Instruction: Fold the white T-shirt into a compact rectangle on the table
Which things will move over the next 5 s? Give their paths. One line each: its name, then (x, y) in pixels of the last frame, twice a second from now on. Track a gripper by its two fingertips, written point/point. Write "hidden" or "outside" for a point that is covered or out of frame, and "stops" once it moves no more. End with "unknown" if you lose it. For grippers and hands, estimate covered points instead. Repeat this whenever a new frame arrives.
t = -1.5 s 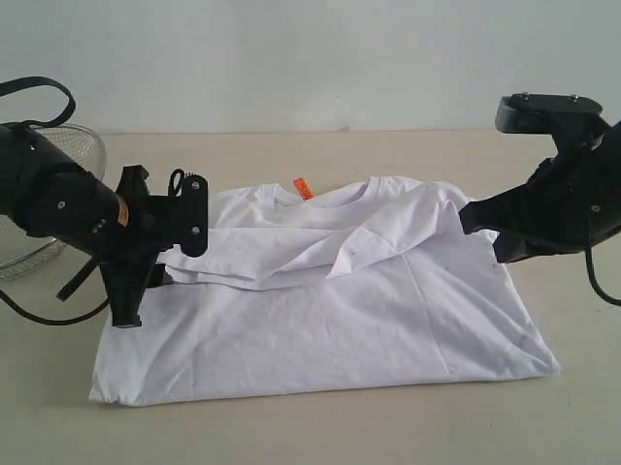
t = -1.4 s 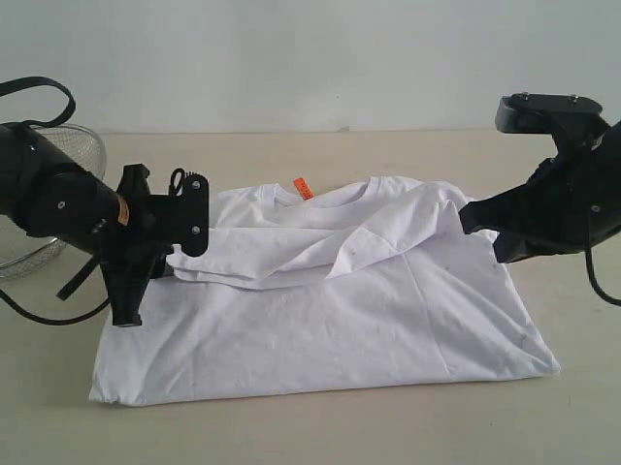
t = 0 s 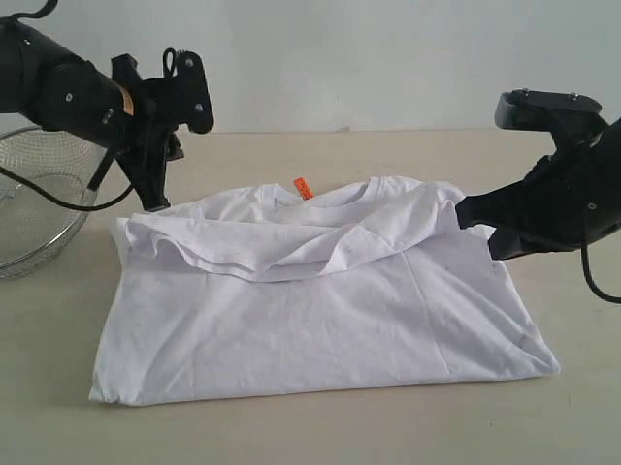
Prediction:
robot's left gripper: (175, 151)/(176, 155) (149, 180)/(150, 184) (167, 290)/(167, 293) (168, 169)/(170, 171) (169, 182)/(171, 185) (171, 259)/(173, 261) (165, 284)/(167, 286) (166, 281)/(168, 284) (168, 277)/(170, 279) (168, 282)/(170, 285) (168, 296)/(171, 298)
robot's right gripper: (491, 253)/(491, 253) (468, 261)/(469, 261) (460, 272)/(461, 272) (460, 273)/(460, 273) (448, 252)/(448, 252) (412, 193)/(412, 193) (407, 210)/(408, 210) (398, 176)/(424, 175) (426, 183)/(461, 183) (431, 202)/(445, 203) (438, 195)/(439, 195)

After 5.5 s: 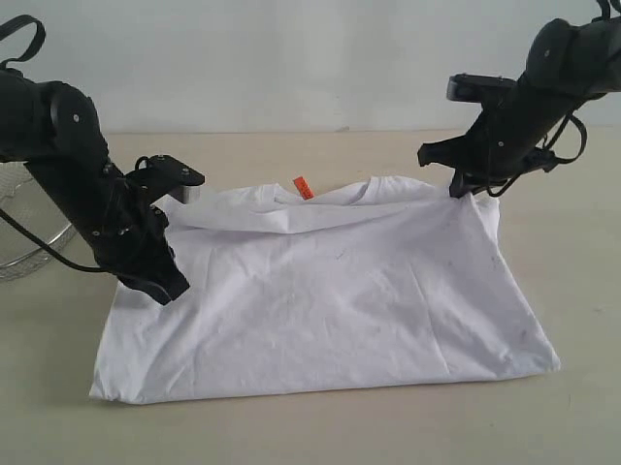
white T-shirt: (320, 293) (322, 291) (324, 290) (325, 290) (325, 290) (325, 292) (327, 307) stops
robot's left gripper: (168, 296)/(171, 298) (168, 296)/(171, 298) (167, 297)/(170, 299) (171, 296)/(174, 298) (182, 305)/(184, 307) (176, 346)/(179, 348) (169, 373)/(172, 374) (176, 320)/(179, 322) (190, 307)/(193, 308) stops
robot's right gripper: (453, 196)/(453, 196) (460, 191)/(461, 191) (449, 195)/(500, 199) (474, 158)/(511, 160) (465, 288)/(465, 288) (478, 324)/(478, 324) (502, 367)/(502, 367) (481, 248)/(482, 248) (437, 215)/(437, 215) (428, 225)/(428, 225) (425, 217)/(425, 218)

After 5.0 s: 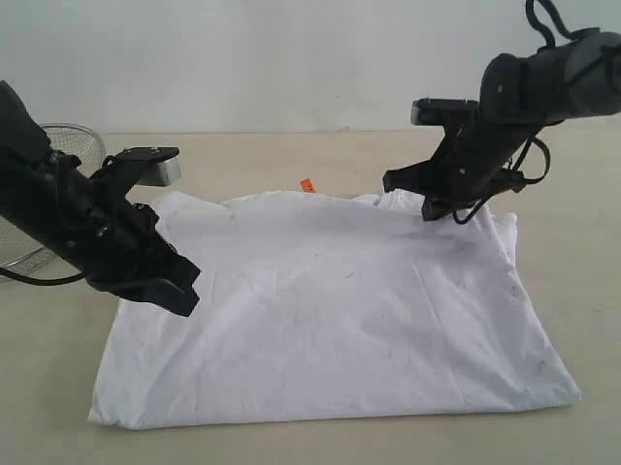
robot's right gripper: (425, 217)/(425, 218) (444, 208)/(444, 208) (475, 222)/(476, 222) (406, 188)/(406, 188) (368, 222)/(368, 222) (369, 208)/(369, 208) (435, 182)/(468, 181) (445, 207)/(478, 203) (462, 208)/(464, 208) (469, 202)/(469, 202) (454, 200)/(486, 196)

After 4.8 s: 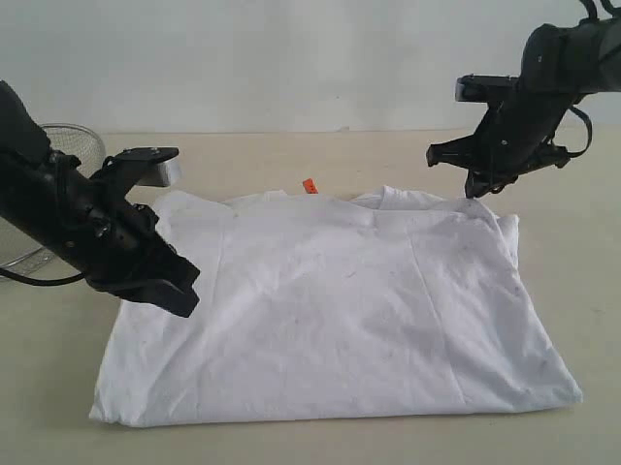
robot's right gripper: (468, 194)/(468, 194) (451, 217)/(490, 211) (468, 214)/(469, 214) (468, 198)/(468, 198) (490, 213)/(491, 213) (470, 202)/(508, 199) (462, 203)/(493, 203) (472, 207)/(474, 207) (471, 193)/(471, 193) (473, 185)/(473, 185) (467, 186)/(467, 186)

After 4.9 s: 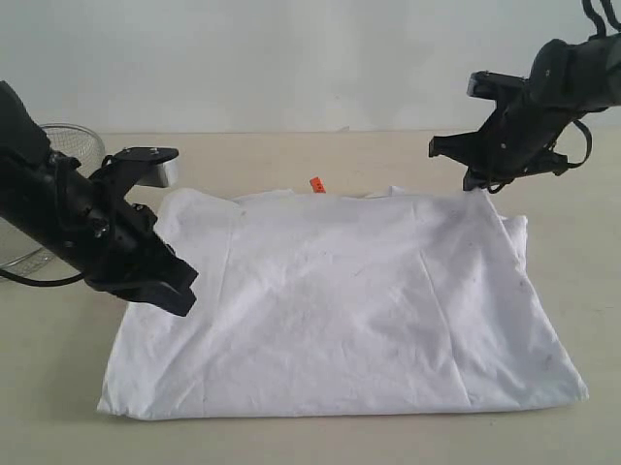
robot's left gripper: (187, 308)/(190, 309) (187, 308)/(190, 309) (187, 308)/(190, 309) (187, 308)/(190, 309) (189, 323)/(192, 324) (189, 328)/(192, 329) stops
robot's right gripper: (467, 186)/(467, 186) (487, 188)/(487, 188) (496, 199)/(529, 201) (457, 258)/(458, 258) (472, 301)/(472, 301) (505, 257)/(505, 257) (502, 242)/(525, 257) (493, 266)/(532, 288) (487, 276)/(524, 299) (479, 277)/(513, 302) (496, 300)/(497, 301)

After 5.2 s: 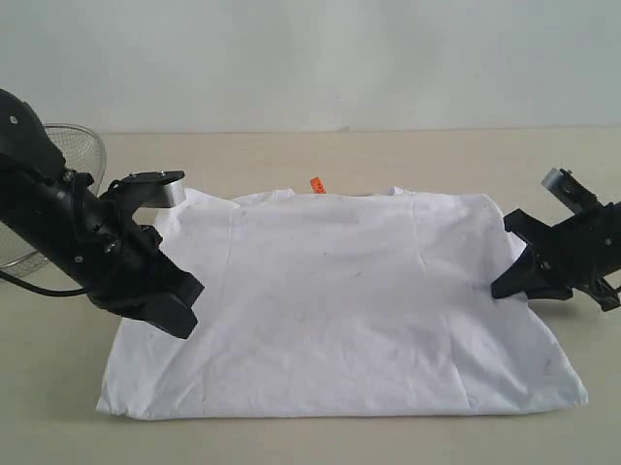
white T-shirt: (336, 308) (338, 309) (359, 311) (364, 311) (359, 310) (352, 310) (332, 308) (307, 306) (282, 304) (271, 304) (259, 303)
robot's left gripper: (189, 331)/(192, 332) (187, 301)/(190, 302) (174, 246)/(177, 248) (167, 239)/(170, 240) (164, 245)/(167, 247) (163, 246)/(166, 248) (162, 247)/(165, 248) (154, 233)/(157, 234) (154, 232)/(157, 234) (131, 239)/(135, 241) (107, 205)/(111, 206)
robot's right gripper: (496, 298)/(496, 299) (497, 281)/(498, 281) (523, 290)/(523, 290) (529, 286)/(529, 286) (496, 266)/(497, 266) (464, 269)/(464, 269) (421, 250)/(422, 250) (350, 250)/(351, 250) (312, 237)/(312, 238) (257, 229)/(258, 230) (224, 241)/(225, 241)

